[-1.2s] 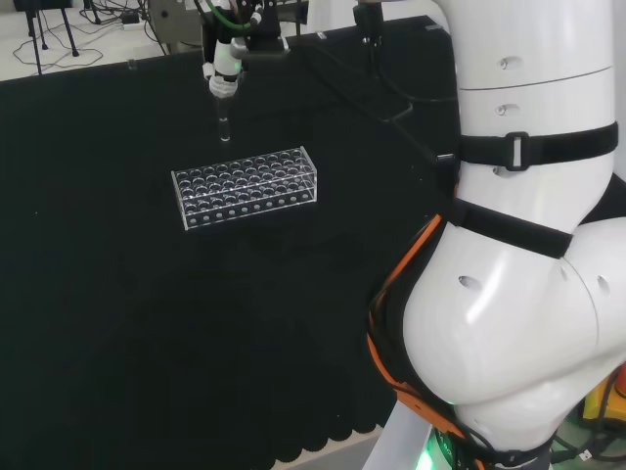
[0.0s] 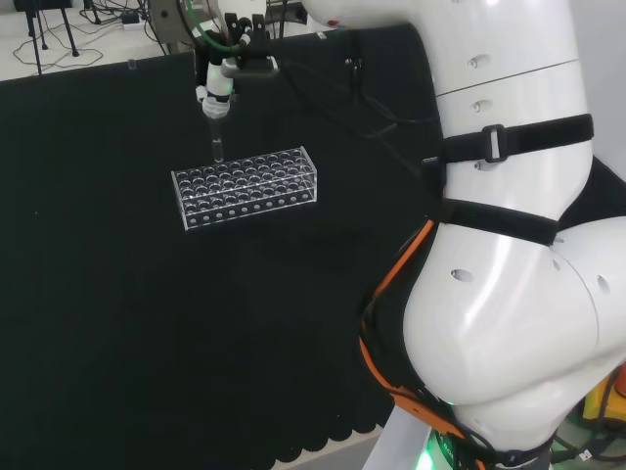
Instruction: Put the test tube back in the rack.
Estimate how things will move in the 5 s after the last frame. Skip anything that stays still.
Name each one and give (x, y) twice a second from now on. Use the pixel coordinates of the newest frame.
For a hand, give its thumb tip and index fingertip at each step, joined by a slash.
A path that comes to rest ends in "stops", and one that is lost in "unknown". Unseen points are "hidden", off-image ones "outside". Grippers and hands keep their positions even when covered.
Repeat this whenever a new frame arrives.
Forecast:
clear glass test tube: (216, 134) (219, 138) (218, 143) (219, 145) (219, 148) (221, 151) (221, 154) (222, 157) (223, 162) (223, 165) (223, 167)
black and white robot hand: (216, 113)/(210, 101) (218, 117)/(212, 105) (218, 122)/(212, 110) (218, 124)/(212, 112) (219, 127)/(213, 116) (221, 131)/(215, 119) (221, 134)/(215, 122) (222, 137)/(216, 126) (223, 144)/(217, 132) (222, 152)/(216, 140) (221, 161)/(215, 149)

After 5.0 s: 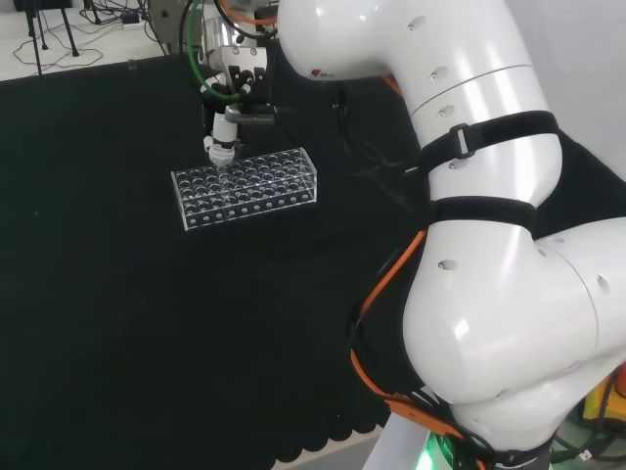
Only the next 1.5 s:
black and white robot hand: (221, 161)/(215, 149) (208, 154)/(203, 141) (203, 143)/(195, 127) (200, 114)/(190, 94)

